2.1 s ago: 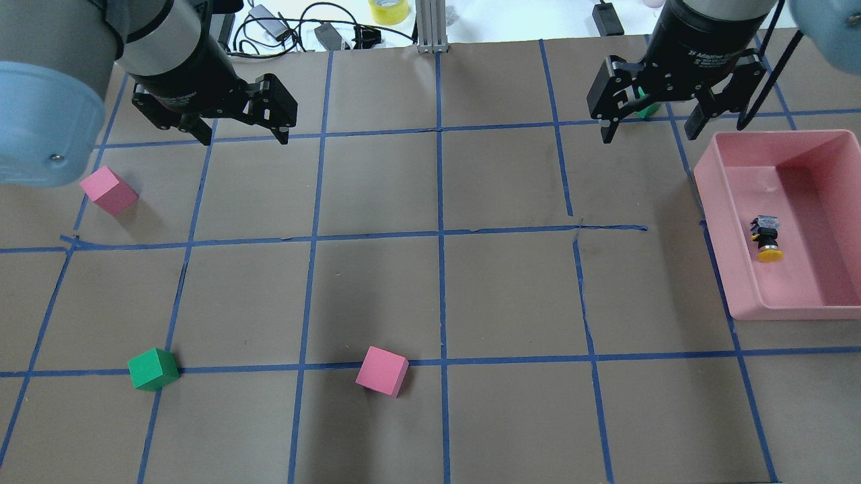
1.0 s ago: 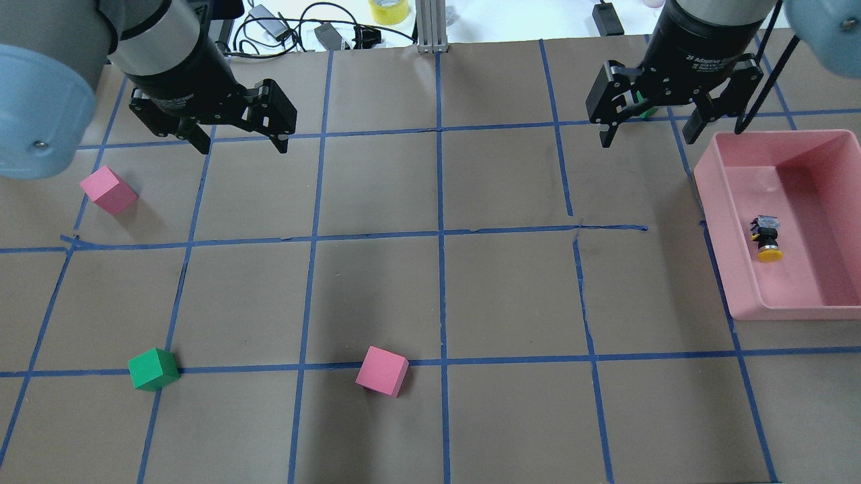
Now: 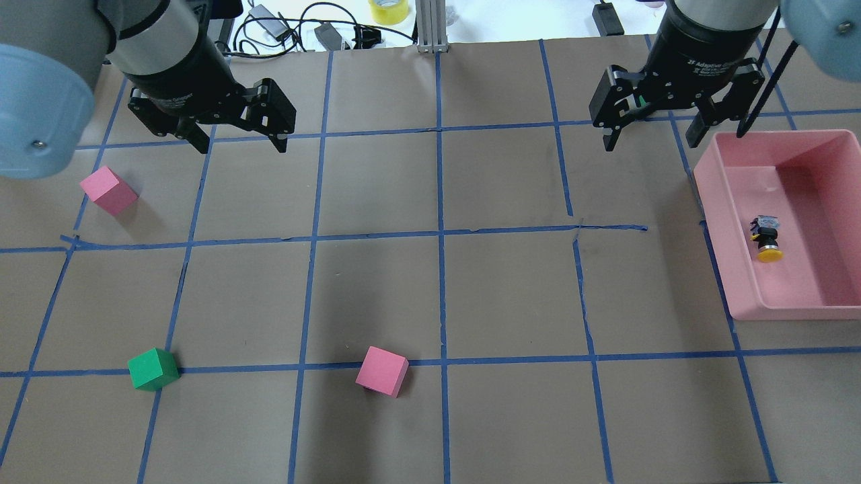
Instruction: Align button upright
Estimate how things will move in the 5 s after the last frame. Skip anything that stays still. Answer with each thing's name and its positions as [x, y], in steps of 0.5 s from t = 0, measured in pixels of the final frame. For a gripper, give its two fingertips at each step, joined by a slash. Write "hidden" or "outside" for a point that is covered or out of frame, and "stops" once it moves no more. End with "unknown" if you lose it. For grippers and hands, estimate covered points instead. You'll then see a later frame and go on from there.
robot's right gripper: [609, 142]/[685, 138] [636, 132]/[713, 128] [728, 136]/[806, 138] [785, 146]/[858, 145] [776, 173]/[840, 169] [762, 196]/[821, 194] [767, 208]/[823, 207] [764, 212]/[819, 211] [761, 219]/[812, 217] [771, 225]/[794, 224] [781, 216]/[804, 215]

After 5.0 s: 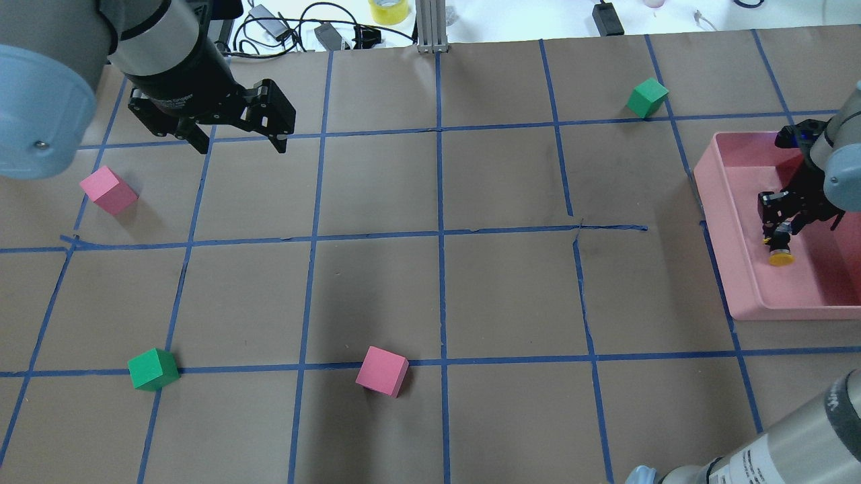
black push button with yellow cap: [779, 243] [813, 215] [791, 180] [687, 156] [570, 163] [484, 184] [432, 193] [425, 191] stops
robot's right gripper: [779, 217]/[802, 216] [803, 194]/[828, 193] [787, 155]/[813, 152] [622, 136]/[645, 130] [501, 162]/[522, 157] [446, 179]/[465, 176] [420, 182]/[439, 181] [418, 178]/[436, 176] [419, 183]/[440, 180] [409, 172]/[455, 166] [453, 155]/[503, 148]

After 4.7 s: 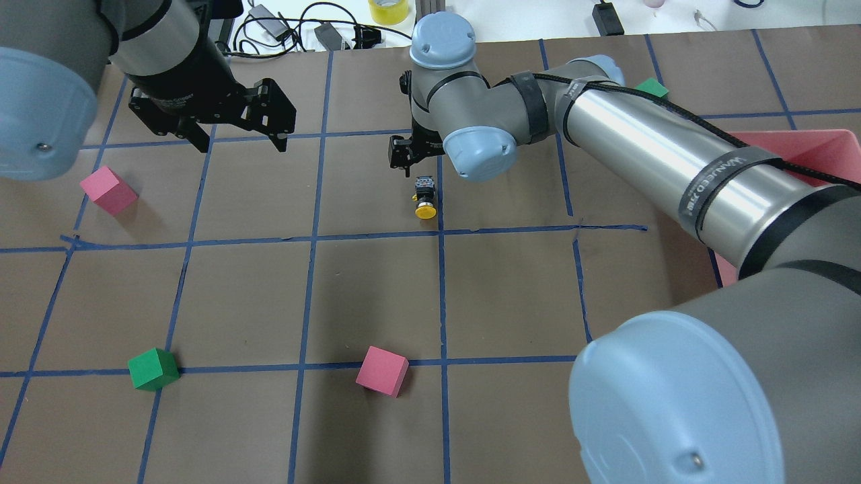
robot's left gripper: [210, 147]/[281, 145] [211, 140]/[282, 138] [235, 130]/[301, 127] [264, 150]/[322, 148] [307, 171]/[360, 168] [355, 192]/[403, 190] [387, 212]/[433, 212] [393, 204]/[439, 202] [386, 202]/[430, 196] [398, 206]/[441, 202] [406, 206]/[445, 204]
robot's right gripper: [417, 167]/[464, 160] [489, 152]/[542, 145] [543, 148]/[607, 145] [550, 148]/[617, 146] [556, 148]/[624, 145] [565, 152]/[633, 149] [576, 150]/[644, 147] [577, 152]/[645, 148] [577, 155]/[644, 152] [591, 173]/[660, 168] [603, 177]/[674, 169]

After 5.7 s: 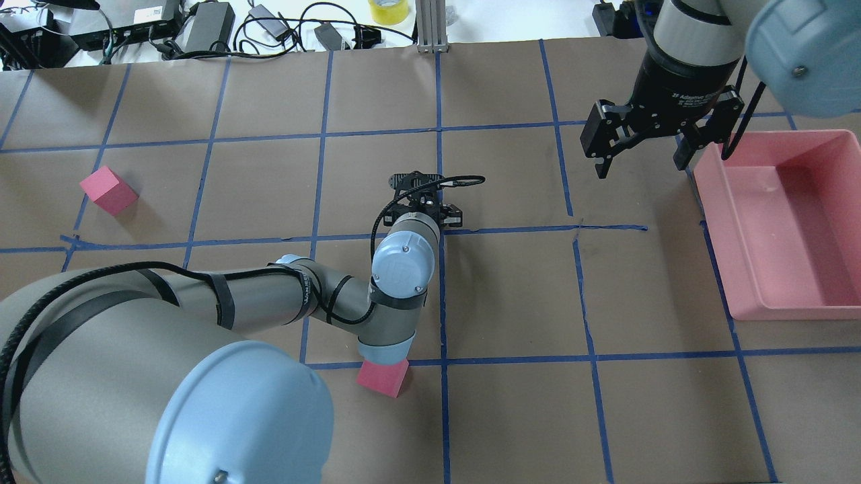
black push button with yellow cap: hidden hidden [424, 165] [429, 177] [437, 194] [444, 204] [443, 211] stops
robot's left gripper: [417, 199]/[436, 199] [415, 175]/[435, 174] [412, 168]/[432, 164] [428, 187]/[446, 175] [432, 201]/[445, 183] [445, 211]/[455, 193] [441, 219]/[450, 200] [437, 226]/[450, 201] [425, 222]/[447, 179] [373, 184]/[404, 143] [284, 165]/[337, 149]

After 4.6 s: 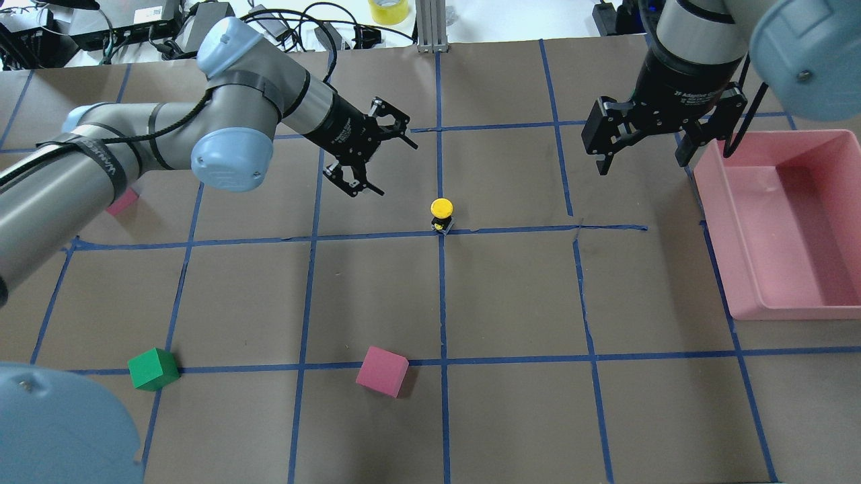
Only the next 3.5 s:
robot's left gripper: [365, 181]/[398, 140] [273, 164]/[327, 151] [205, 141]/[273, 141] [195, 122]/[266, 126] [212, 124]/[281, 126] [215, 137]/[283, 138] [208, 152]/[278, 150] [206, 160]/[277, 155]

